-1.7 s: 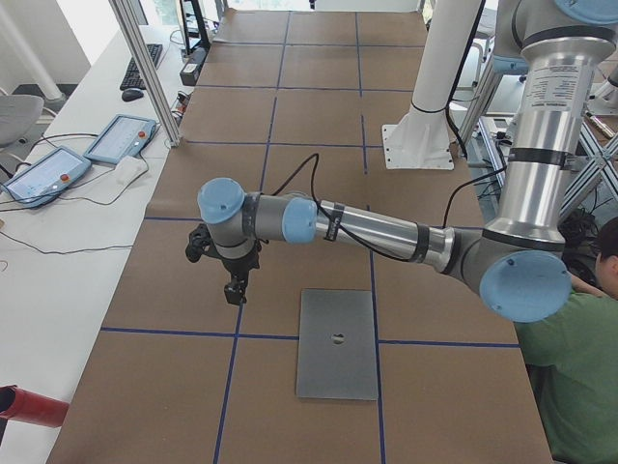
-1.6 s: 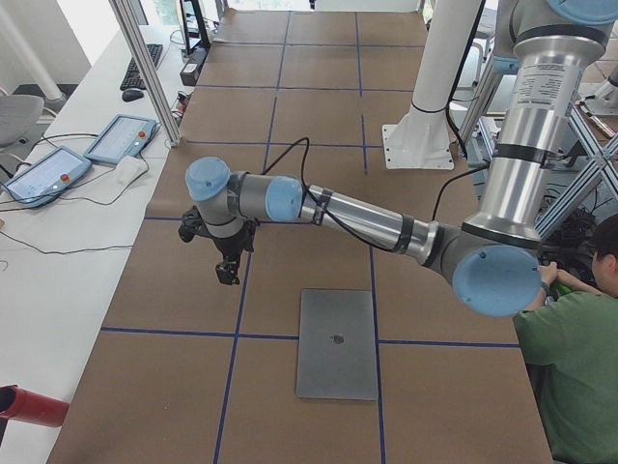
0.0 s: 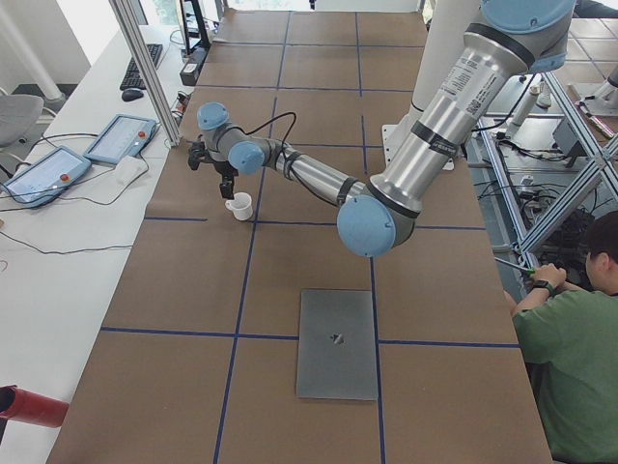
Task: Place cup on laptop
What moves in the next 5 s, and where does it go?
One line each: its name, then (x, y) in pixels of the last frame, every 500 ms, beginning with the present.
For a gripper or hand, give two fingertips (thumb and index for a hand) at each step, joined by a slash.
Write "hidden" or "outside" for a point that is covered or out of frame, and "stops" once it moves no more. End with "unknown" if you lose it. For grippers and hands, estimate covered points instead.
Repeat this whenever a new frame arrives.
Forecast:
white cup: (240, 206) (240, 206) (240, 206) (240, 206) (240, 206) (240, 206) (234, 205) (233, 210) (242, 221) (281, 264) (323, 311)
person's hand with wristwatch: (539, 270)/(532, 275) (539, 272)/(532, 276) (539, 275)/(531, 278) (537, 276)/(530, 280) (535, 279)/(527, 282) (532, 282)/(524, 285) (533, 278)/(525, 283) (534, 275)/(526, 281) (533, 276)/(525, 283) outside outside
robot's left gripper: (231, 199)/(235, 177) (217, 199)/(222, 180) (217, 210)/(223, 191) (223, 215)/(229, 196) (225, 216)/(231, 197) (227, 216)/(231, 202) (226, 211)/(227, 208) (208, 209)/(209, 206) (222, 224)/(222, 220) (259, 268)/(260, 264) (304, 318)/(304, 312)

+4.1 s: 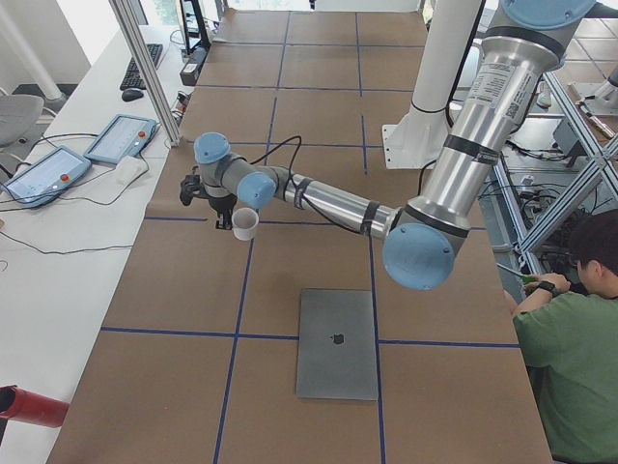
white cup: (244, 223) (290, 274) (325, 313) (333, 321) (341, 329) stops
robot's left gripper: (228, 230)/(229, 226) (269, 280)/(270, 275) (309, 323)/(309, 318) (317, 338)/(316, 332) (321, 334)/(321, 329) (324, 338)/(324, 326) (322, 340)/(321, 310) (307, 330)/(311, 301) (269, 329)/(278, 299) (262, 342)/(272, 307) (267, 344)/(275, 307)

